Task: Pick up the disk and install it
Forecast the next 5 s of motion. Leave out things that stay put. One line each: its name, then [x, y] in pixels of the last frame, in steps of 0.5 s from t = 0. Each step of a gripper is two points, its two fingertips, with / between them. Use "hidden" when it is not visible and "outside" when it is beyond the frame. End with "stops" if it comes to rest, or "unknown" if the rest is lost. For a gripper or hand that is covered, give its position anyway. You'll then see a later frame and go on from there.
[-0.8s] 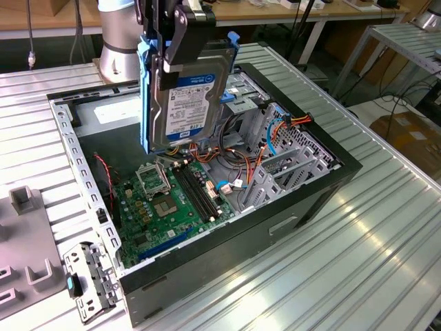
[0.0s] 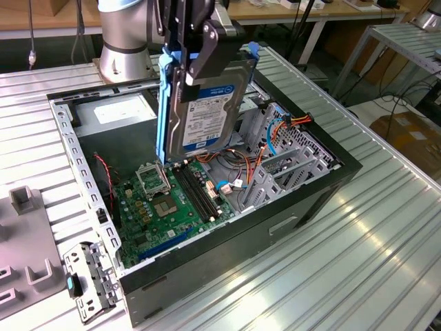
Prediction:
hard disk in blue caddy: [204, 106] [213, 105] [223, 104] [232, 103] [232, 103] [232, 103] [234, 105] [245, 114] [256, 113] [267, 110] [272, 110]
gripper: [180, 84]/[191, 99] [192, 84]/[203, 98] [209, 82]/[220, 95] [211, 81]/[223, 95] [212, 81]/[223, 94] [212, 81]/[223, 94] [213, 82]/[224, 96] [224, 92]/[236, 107] [240, 91]/[252, 104] [252, 88]/[264, 102] [257, 88]/[270, 101]

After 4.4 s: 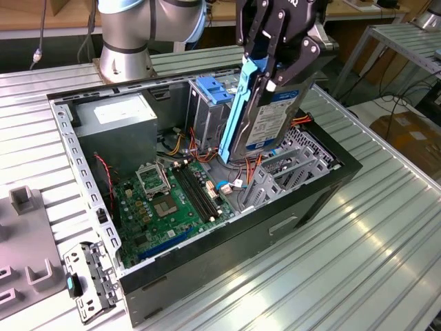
hard disk in blue caddy: [266, 110] [271, 110] [276, 109] [281, 109] [285, 108] [288, 108] [290, 109] [292, 109] [293, 109] [297, 113] [301, 118]
gripper: [251, 89]/[263, 102] [256, 88]/[269, 101] [261, 89]/[274, 102] [270, 89]/[282, 102] [276, 88]/[288, 101] [276, 88]/[289, 100] [276, 88]/[289, 100] [277, 88]/[289, 100] [283, 88]/[295, 100] [289, 96]/[302, 108] [297, 98]/[309, 110]

